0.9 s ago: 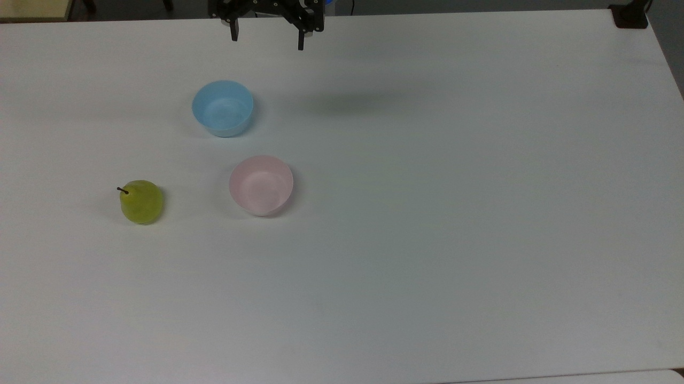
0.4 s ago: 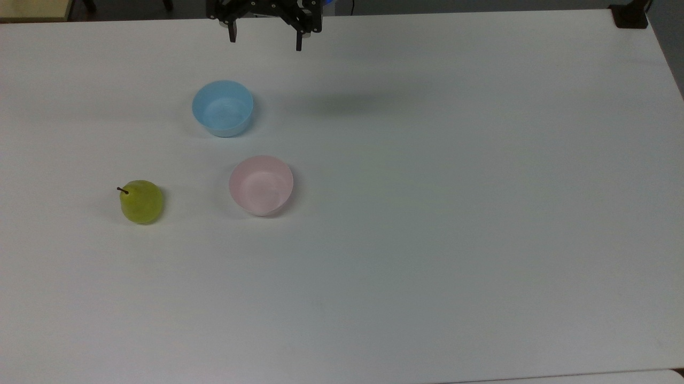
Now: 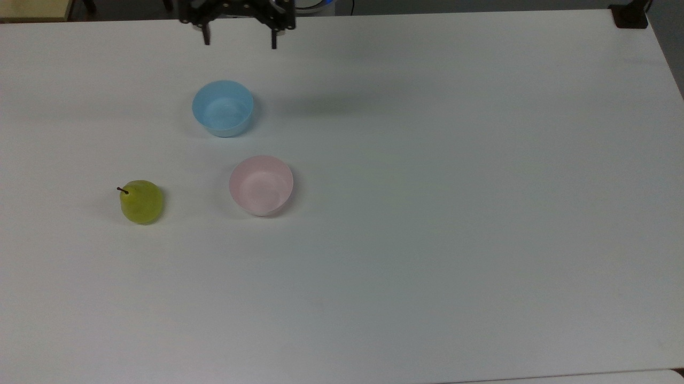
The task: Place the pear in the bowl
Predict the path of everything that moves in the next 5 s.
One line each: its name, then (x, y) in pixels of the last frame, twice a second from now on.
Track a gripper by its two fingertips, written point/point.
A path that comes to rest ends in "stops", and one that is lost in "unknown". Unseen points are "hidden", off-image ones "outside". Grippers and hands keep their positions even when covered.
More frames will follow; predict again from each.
green pear: (142, 202) (142, 202) (142, 202) (142, 202) (142, 202) (142, 202) (140, 200) (133, 178) (204, 173) (261, 173) (261, 175)
gripper: (209, 41)/(269, 45) (131, 71)/(191, 74) (92, 122)/(148, 127) (96, 175)/(148, 178) (112, 202)/(162, 204) (120, 208)/(164, 209) (121, 208)/(157, 209) (114, 184)/(152, 186) (184, 177)/(221, 182) (242, 177)/(277, 185) (242, 181)/(275, 189)

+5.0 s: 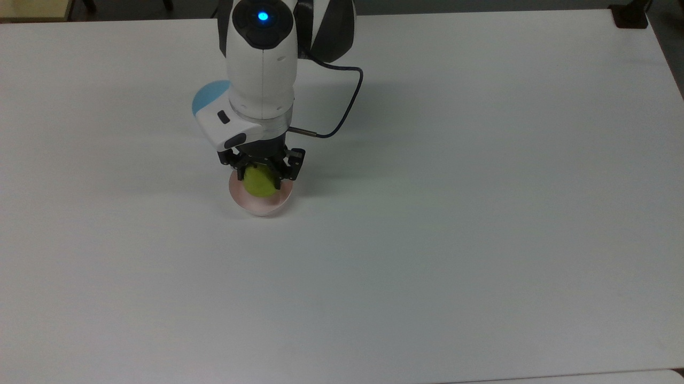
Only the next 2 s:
gripper: (243, 180)/(277, 188) (241, 189)/(274, 197) (235, 184)/(281, 196) (221, 144)/(274, 158) (236, 71)/(294, 78)

